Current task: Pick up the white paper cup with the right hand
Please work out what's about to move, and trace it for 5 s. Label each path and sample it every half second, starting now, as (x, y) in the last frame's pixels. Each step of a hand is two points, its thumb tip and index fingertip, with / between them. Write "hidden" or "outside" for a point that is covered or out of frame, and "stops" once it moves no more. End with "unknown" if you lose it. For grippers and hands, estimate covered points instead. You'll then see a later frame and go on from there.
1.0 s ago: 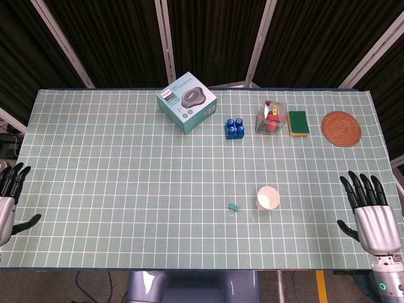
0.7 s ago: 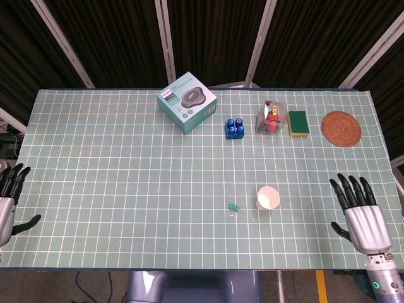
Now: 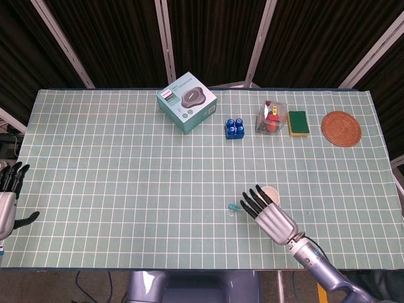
white paper cup: (268, 198) (268, 198) (276, 197) (277, 200) (268, 199) (259, 201) (266, 199) (266, 199) hidden (267, 200) (267, 200)
left hand: (39, 213)/(29, 165) (39, 213)/(28, 165) (40, 213)/(30, 166) (40, 214)/(31, 166) (41, 214)/(32, 166) (42, 215)/(34, 167) stops
right hand: (260, 218)/(241, 201) (260, 212)/(241, 199) (269, 209)/(251, 195) (270, 210)/(254, 193) (266, 209)/(252, 192) (263, 208)/(256, 187) (267, 211)/(255, 176) (270, 210)/(249, 181) (263, 211)/(243, 191) stops

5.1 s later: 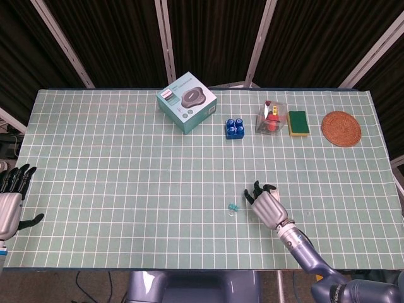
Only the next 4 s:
white paper cup: (267, 199) (267, 198) (251, 198) (232, 199) (217, 201) (225, 203) (231, 204) (232, 209) (236, 211)
right hand: (262, 210)/(246, 190) (263, 209)/(247, 189) (255, 211)/(239, 184) (232, 213)/(221, 182) (219, 214)/(206, 185) (227, 216)/(214, 187) (232, 217)/(219, 189) (237, 223)/(221, 194) (242, 224)/(225, 191)

